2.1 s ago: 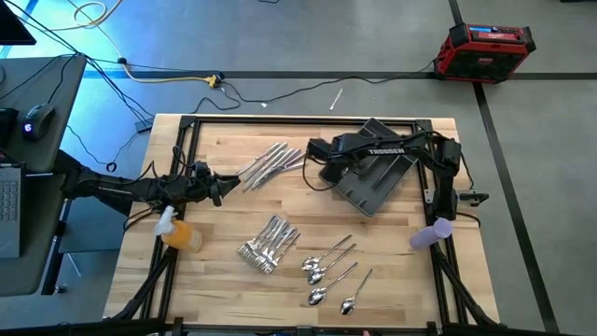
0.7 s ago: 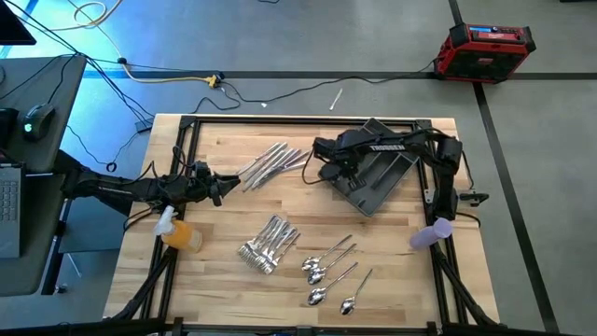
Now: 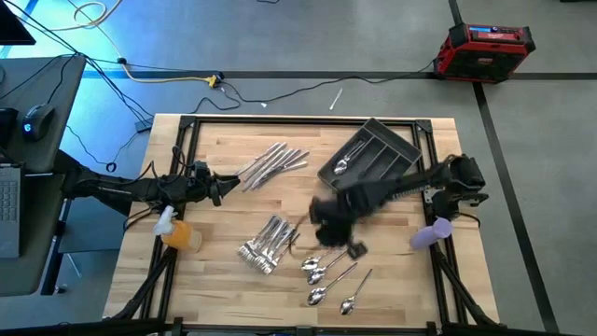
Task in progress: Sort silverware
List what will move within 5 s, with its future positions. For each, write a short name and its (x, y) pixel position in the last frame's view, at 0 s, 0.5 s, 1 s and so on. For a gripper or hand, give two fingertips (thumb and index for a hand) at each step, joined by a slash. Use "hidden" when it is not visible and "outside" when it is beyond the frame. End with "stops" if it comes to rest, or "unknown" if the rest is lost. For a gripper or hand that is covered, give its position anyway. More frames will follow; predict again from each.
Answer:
metal spoon: (331, 285) (331, 285) (331, 276) (330, 268) (340, 186) (350, 161) (351, 156) (351, 156) (351, 156) (351, 156) hidden
metal spoon: (330, 265) (330, 265) (330, 265) (330, 265) (330, 265) (330, 265) (330, 265) (330, 265) (330, 265) (331, 256) (337, 208)
robot's right gripper: (332, 248)/(332, 248) (332, 285)/(328, 280) (330, 286)/(327, 280) (336, 277)/(336, 277) (340, 187)/(340, 186) (350, 156)/(350, 156) (361, 137)/(358, 132) (346, 227)/(343, 222) (329, 267)/(326, 262) (328, 269)/(326, 265) (315, 250)/(315, 250)

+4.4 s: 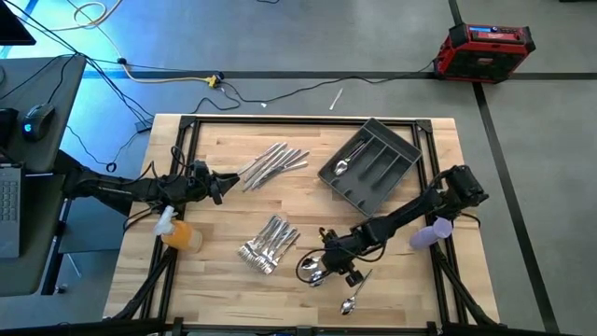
metal spoon: (330, 265) (336, 218) (342, 170) (346, 154) (341, 152) (348, 151) (354, 149) stops
robot's right gripper: (329, 270)/(326, 265) (314, 261)/(314, 261) (337, 174)/(337, 173) (342, 153)/(342, 152) (353, 151)/(348, 143) (330, 206)/(328, 196) (336, 205)/(337, 196) (324, 205)/(324, 197) (322, 252)/(319, 241) (322, 248)/(320, 240) (322, 248)/(322, 248)

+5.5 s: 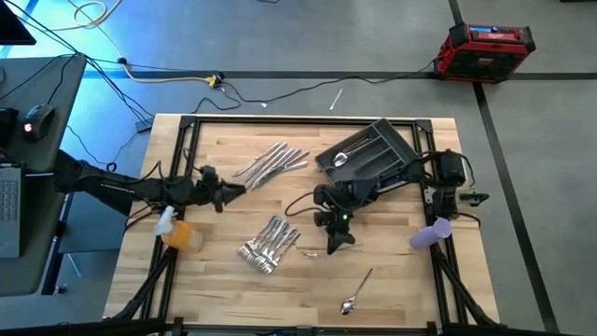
metal spoon: (328, 251) (312, 236) (312, 236) (312, 236) (311, 235) (309, 234) (308, 233) (303, 230) (298, 227) (300, 227) (317, 216)
robot's left gripper: (245, 188)/(246, 191) (272, 217)/(271, 224) (289, 231)/(287, 243) (293, 230)/(292, 241) (292, 238)/(292, 240) (293, 233)/(292, 242) (293, 235)/(292, 239) (294, 232)/(294, 232) (297, 226)/(297, 226) (297, 222)/(297, 222) (294, 222)/(295, 225)
robot's right gripper: (329, 255)/(329, 255) (311, 239)/(311, 239) (311, 239)/(311, 239) (311, 239)/(311, 239) (310, 238)/(310, 238) (312, 240)/(312, 240) (309, 239)/(309, 239) (306, 234)/(303, 230) (304, 221)/(302, 213) (305, 212)/(305, 208) (313, 197)/(313, 197)

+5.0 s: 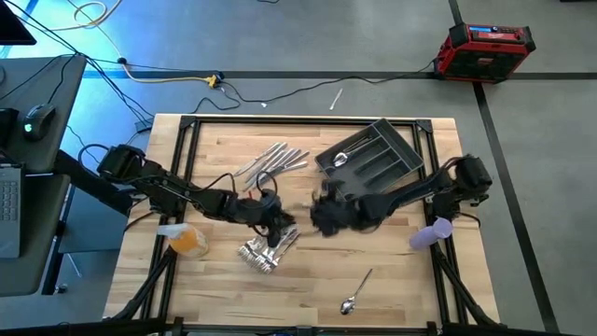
metal spoon: (317, 216) (340, 160) (350, 150) (348, 150) (347, 150) hidden hidden (350, 148) (348, 147) stops
human hand: outside outside (372, 334)/(368, 320) (369, 334)/(365, 323) (366, 334)/(361, 327) outside outside (363, 333)/(372, 325) (362, 332)/(362, 319) (361, 333)/(351, 318) (358, 334)/(351, 325)
robot's left gripper: (294, 222)/(295, 225) (282, 217)/(284, 223) (280, 211)/(282, 217) (280, 213)/(282, 219) (280, 213)/(282, 219) (280, 215)/(282, 221) stops
robot's right gripper: (313, 197)/(313, 197) (338, 156)/(338, 156) (346, 149)/(346, 149) (346, 147)/(344, 145) (339, 158)/(336, 152) (330, 160)/(327, 154) (333, 156)/(333, 156) (343, 155)/(343, 155) (343, 157)/(343, 157) (332, 144)/(328, 136) (339, 163)/(336, 158)

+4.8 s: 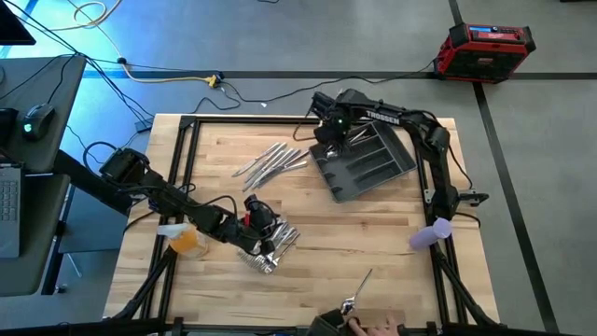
robot's right gripper: (334, 152)/(331, 144) (336, 165)/(334, 162) (332, 143)/(332, 143) (327, 188)/(327, 188) (318, 199)/(318, 199) (336, 196)/(336, 196) (350, 207)/(350, 207) (347, 203)/(347, 203) (347, 190)/(347, 190) (355, 282)/(355, 282) (358, 298)/(352, 293)

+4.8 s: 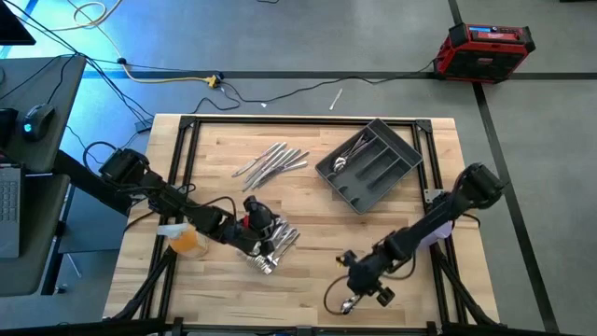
metal spoon: (355, 293) (355, 293) (355, 293) (354, 292) (353, 291) (351, 264) (350, 202) (349, 152) (350, 152) hidden (350, 152)
human hand: outside outside outside outside outside outside outside (390, 334)/(397, 328) (382, 334)/(375, 322) outside outside
robot's left gripper: (280, 217)/(283, 223) (281, 217)/(283, 223) (281, 217)/(283, 223) (281, 217)/(283, 223) (281, 217)/(283, 223) (281, 217)/(283, 223) (281, 217)/(283, 223) (280, 216)/(283, 222) (280, 217)/(282, 223) (280, 220)/(282, 226) (261, 215)/(264, 221)
robot's right gripper: (356, 294)/(352, 289) (357, 298)/(355, 296) (356, 298)/(350, 292) (355, 294)/(348, 288) (354, 295)/(354, 294) (344, 278)/(344, 278) (344, 191)/(344, 191) (347, 157)/(347, 157) (350, 150)/(346, 144) (326, 189)/(322, 177) (291, 251)/(285, 240)

